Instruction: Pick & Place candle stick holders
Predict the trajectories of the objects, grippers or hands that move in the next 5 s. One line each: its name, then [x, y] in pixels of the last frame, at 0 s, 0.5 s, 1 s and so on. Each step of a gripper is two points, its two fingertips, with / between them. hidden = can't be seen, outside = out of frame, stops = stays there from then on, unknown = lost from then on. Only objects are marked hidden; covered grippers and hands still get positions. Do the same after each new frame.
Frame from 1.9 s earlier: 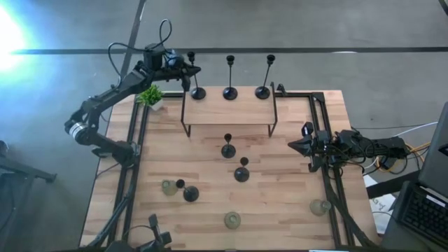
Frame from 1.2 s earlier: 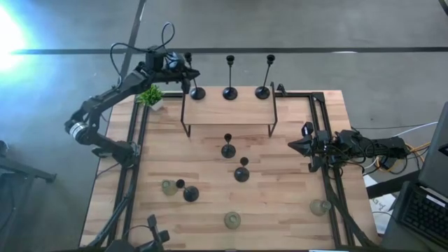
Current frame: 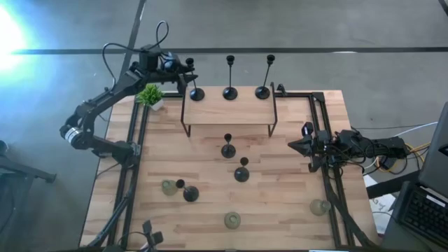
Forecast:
robot's left gripper: [194, 70]/[197, 76] [182, 76]/[185, 83] [166, 95]/[169, 101] [157, 128]/[159, 133] [149, 143]/[153, 148] [161, 164]/[164, 169] [157, 170]/[162, 175] [160, 174]/[165, 179] [161, 177]/[165, 182] stops

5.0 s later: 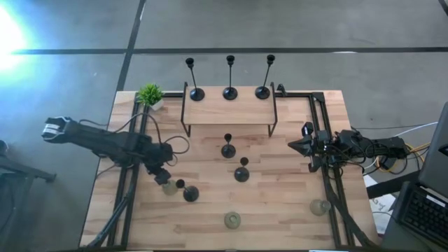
green glass candle holder: [169, 188] [168, 186] [168, 185] [168, 171] [173, 148] [186, 124] [193, 111] [191, 108] stops
robot's left gripper: [164, 178]/[167, 183] [164, 179]/[167, 183] [165, 179]/[166, 180] [160, 167]/[160, 167] [164, 145]/[164, 146] [184, 122]/[184, 123] [190, 107]/[190, 108] [187, 106]/[187, 107] [188, 104]/[188, 105] [190, 104]/[190, 106] [187, 100]/[188, 103]

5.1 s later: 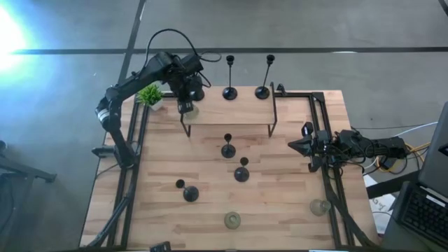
robot's left gripper: [187, 98]/[188, 102] [188, 94]/[189, 98] [189, 92]/[190, 96] [186, 91]/[187, 95] [185, 89]/[186, 94] [178, 93]/[180, 97] [176, 112]/[177, 117] [207, 162]/[205, 167] [212, 151]/[211, 156] [207, 156]/[206, 162] [174, 156]/[174, 161]

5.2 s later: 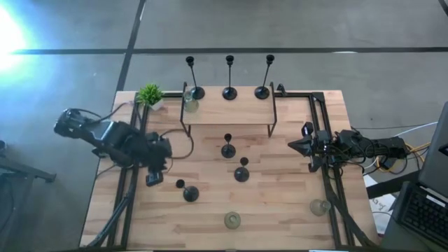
black metal candlestick holder: [188, 191] [188, 191] [188, 191] [188, 191] [188, 191] [188, 191] [189, 190] [195, 163] [202, 129] [208, 115] [212, 100]
robot's left gripper: [167, 164]/[167, 168] [164, 177]/[164, 181] [175, 186]/[173, 190] [182, 183]/[181, 188] [183, 184]/[182, 189] [187, 187]/[185, 191] [187, 188]/[187, 188] [195, 164]/[195, 164] [202, 122]/[202, 122] [213, 104]/[213, 105] [211, 89]/[212, 90]

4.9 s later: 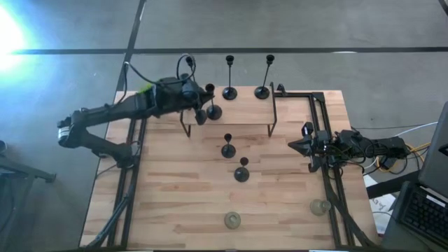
black metal candlestick holder: [213, 104] [212, 93] [214, 89] [212, 93] [209, 92] [210, 90] [212, 92] [214, 96] [215, 102] stops
robot's left gripper: [213, 94]/[213, 94] [212, 83]/[212, 84] [213, 79]/[213, 79] [211, 83]/[211, 83] [209, 82]/[209, 82] [208, 80]/[208, 80] [211, 82]/[212, 82] [214, 84]/[215, 84] [217, 92]/[217, 92] [215, 93]/[217, 94] [210, 92]/[212, 94]

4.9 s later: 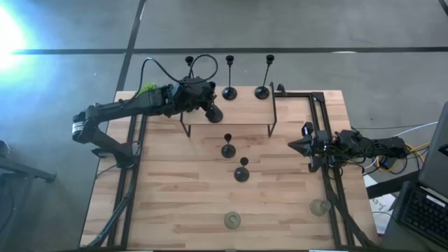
robot's left gripper: [213, 93]/[215, 95] [208, 90]/[210, 92] [212, 88]/[214, 91] [210, 88]/[215, 93] [206, 88]/[211, 94] [204, 105]/[207, 111] [195, 135]/[197, 142] [208, 166]/[208, 174] [209, 166]/[209, 173] [212, 184]/[209, 191] [218, 205]/[213, 211]

